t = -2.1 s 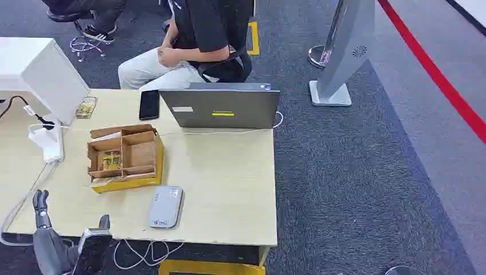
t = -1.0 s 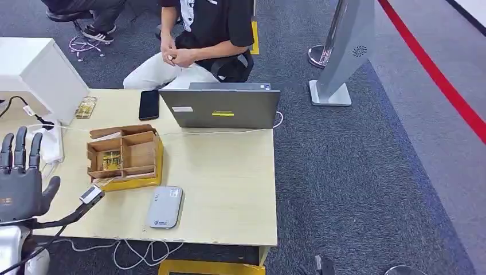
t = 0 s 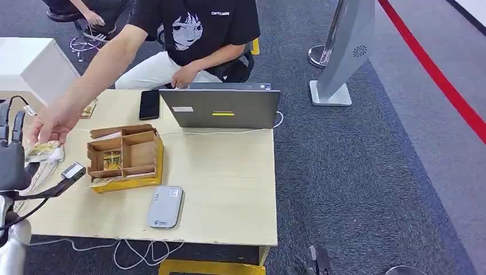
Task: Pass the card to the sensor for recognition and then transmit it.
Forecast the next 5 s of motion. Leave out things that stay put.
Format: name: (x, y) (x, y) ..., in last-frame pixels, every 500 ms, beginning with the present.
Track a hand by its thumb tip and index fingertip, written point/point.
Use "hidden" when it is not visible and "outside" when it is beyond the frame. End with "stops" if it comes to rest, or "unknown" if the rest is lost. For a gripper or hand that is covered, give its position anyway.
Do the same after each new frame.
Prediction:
yellow printed card: (42, 151) (51, 145) hidden (68, 137) (94, 154) (125, 175) (150, 195) (159, 198) (148, 166) (116, 123) (99, 104)
left robot hand: (35, 163)/(21, 112) (51, 156)/(42, 103) (66, 138)/(65, 124) (76, 138)/(74, 128) (102, 157)/(101, 147) (133, 180)/(133, 169) (156, 200)/(157, 189) (164, 202)/(166, 192) (154, 170)/(156, 160) (120, 128)/(121, 118) (99, 119)/(96, 101)
right robot hand: (296, 257)/(293, 269) (292, 250)/(283, 262) (293, 245)/(284, 258) (295, 241)/(286, 254) (298, 242)/(288, 256) (302, 245)/(291, 259) (304, 249)/(293, 263) (300, 253)/(292, 267) (297, 255)/(290, 270) stops
human hand on the left: (44, 141)/(31, 145) (49, 135)/(40, 139) (66, 120)/(61, 128) (84, 98)/(81, 105) (90, 95)/(88, 102) (93, 97)/(91, 103) (93, 98)/(92, 104) (94, 95)/(93, 101) (115, 99)/(111, 105) (122, 103)/(117, 110) (98, 93)/(93, 100)

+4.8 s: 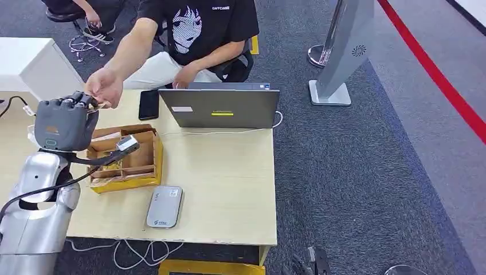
yellow printed card: (96, 106) (105, 101) (114, 98) (121, 104) (123, 100) (126, 95) (123, 81) (132, 147) (130, 178) (130, 185) (130, 185)
yellow printed card: (104, 182) hidden hidden hidden hidden hidden (96, 185) (93, 184) stops
left robot hand: (96, 112)/(95, 103) (103, 128)/(97, 99) (111, 152)/(102, 109) (122, 208)/(120, 171) (110, 207)/(106, 169) (98, 205)/(93, 167) (87, 202)/(81, 163) (85, 192)/(79, 156) (83, 188)/(83, 172) stops
human hand on the left: (95, 94)/(93, 103) (103, 91)/(92, 96) (112, 90)/(95, 93) (125, 96)/(115, 100) (126, 92)/(118, 97) (126, 89)/(120, 94) (120, 75)/(117, 81) (123, 135)/(120, 141) (120, 150)/(115, 156) (108, 96)/(104, 103) (93, 80)/(90, 86)

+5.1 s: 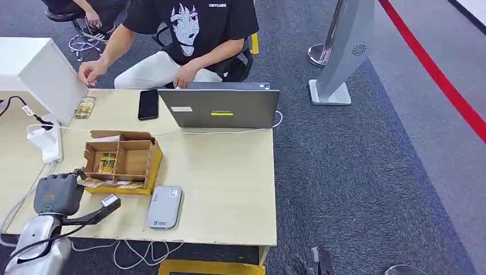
yellow printed card: (91, 182) hidden hidden hidden hidden hidden (88, 106) (92, 107) (96, 105) (104, 104) (112, 105)
left robot hand: (81, 187)/(83, 175) (73, 140)/(76, 130) (71, 109)/(74, 98) (91, 145)/(87, 119) (111, 181)/(100, 140) (108, 191)/(99, 150) (106, 202)/(99, 162) (101, 207)/(100, 168) (96, 200)/(95, 166) (91, 195)/(93, 174) (88, 188)/(90, 179)
right robot hand: (295, 254)/(286, 267) (296, 255)/(288, 268) (297, 255)/(289, 270) (299, 256)/(291, 269) (301, 256)/(292, 269) (305, 257)/(296, 271) stops
human hand on the left: (90, 79)/(87, 85) (93, 92)/(84, 98) (91, 108)/(78, 115) (74, 137)/(61, 146) (56, 165)/(45, 177) (77, 122)/(66, 130) (94, 96)/(82, 101) (99, 97)/(86, 103) (98, 99)/(86, 109) (104, 98)/(95, 107) (109, 95)/(100, 104)
human hand on the right: (175, 81)/(175, 87) (176, 81)/(176, 87) (177, 81)/(177, 87) (178, 81)/(179, 88) (180, 81)/(181, 88) (176, 80)/(177, 87) (174, 80)/(175, 87) (174, 80)/(176, 87) (172, 81)/(173, 88) (162, 82)/(164, 89) (155, 83)/(157, 90)

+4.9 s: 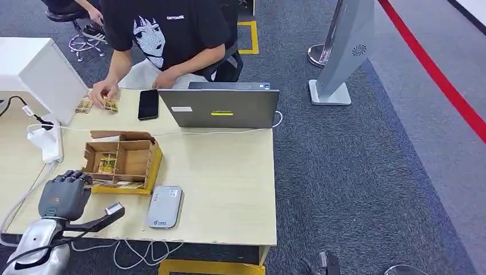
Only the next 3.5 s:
yellow printed card: (96, 184) (93, 180) hidden (51, 46) (52, 55) (85, 73) (84, 122) (99, 181)
left robot hand: (88, 190)/(90, 181) (82, 166)/(83, 157) (60, 81)/(59, 71) (51, 48)/(51, 38) (52, 58)/(52, 48) (70, 87)/(49, 31) (11, 228)/(7, 210) outside
human hand on the left: (109, 97)/(102, 106) (100, 85)/(87, 99) (64, 63)/(55, 99) (54, 46)/(53, 70) (55, 49)/(61, 58) (82, 65)/(77, 70) (79, 116)/(75, 123) (99, 175)/(96, 182)

